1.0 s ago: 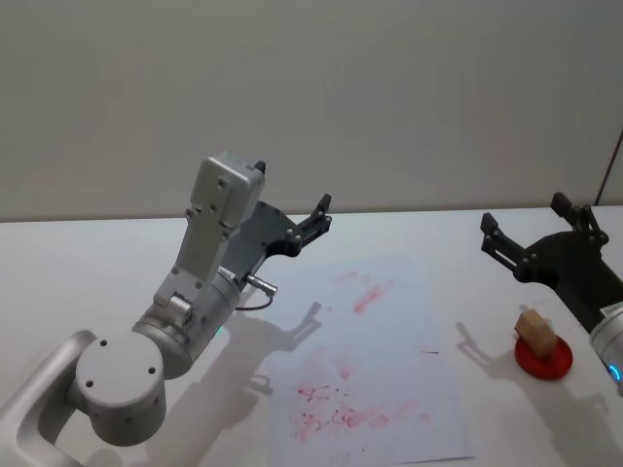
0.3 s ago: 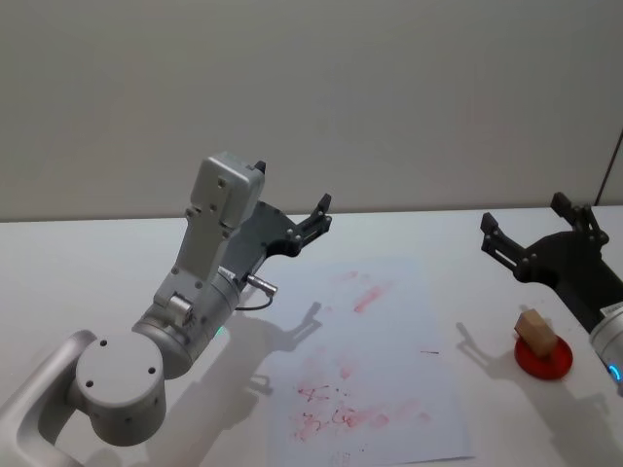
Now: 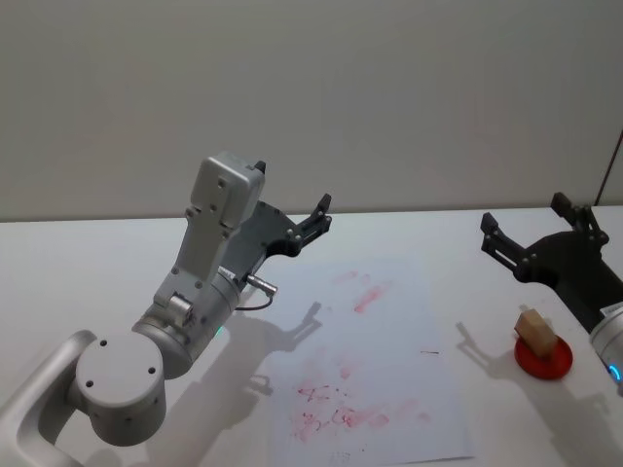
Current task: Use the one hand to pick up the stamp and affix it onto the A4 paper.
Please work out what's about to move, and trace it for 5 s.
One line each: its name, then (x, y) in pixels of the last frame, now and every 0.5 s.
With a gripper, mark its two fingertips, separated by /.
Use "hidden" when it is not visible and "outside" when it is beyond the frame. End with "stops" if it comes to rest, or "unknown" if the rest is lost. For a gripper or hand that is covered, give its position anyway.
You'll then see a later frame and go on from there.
wooden stamp: (536, 334) (536, 334) (536, 334) (536, 334) (536, 334) (536, 334) (537, 333) (527, 320) (492, 320) (446, 333) (400, 345)
robot's right gripper: (486, 223)/(552, 203) (486, 223)/(552, 203) (502, 248)/(568, 226) (512, 300)/(574, 273) (509, 333)/(568, 305) (508, 339)/(563, 314) (519, 335)/(549, 322) (524, 328)/(537, 321) (478, 295)/(491, 288) (419, 310)/(431, 302) (391, 347)/(402, 338)

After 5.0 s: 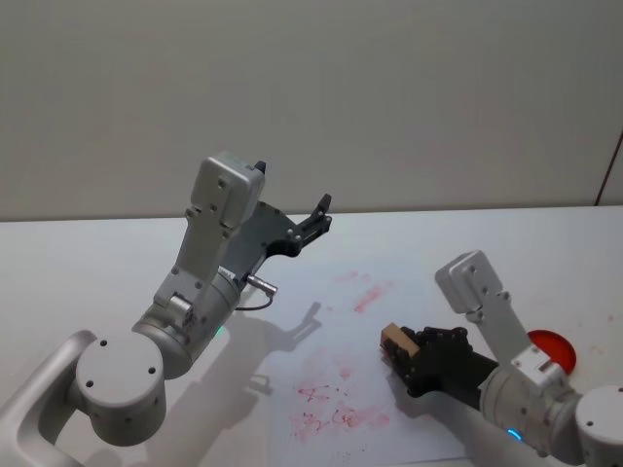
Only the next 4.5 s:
wooden stamp: (400, 345) (392, 348) (402, 298) (463, 300) (524, 302) (550, 314) (551, 334) (543, 338) stops
robot's right gripper: (391, 347)/(402, 338) (383, 353)/(394, 344) (392, 301)/(404, 294) (480, 286)/(494, 280) (534, 301)/(547, 295) (544, 316)/(557, 310) (542, 334)/(555, 328) (531, 340)/(547, 332) (514, 348)/(556, 327) (508, 353)/(562, 324)

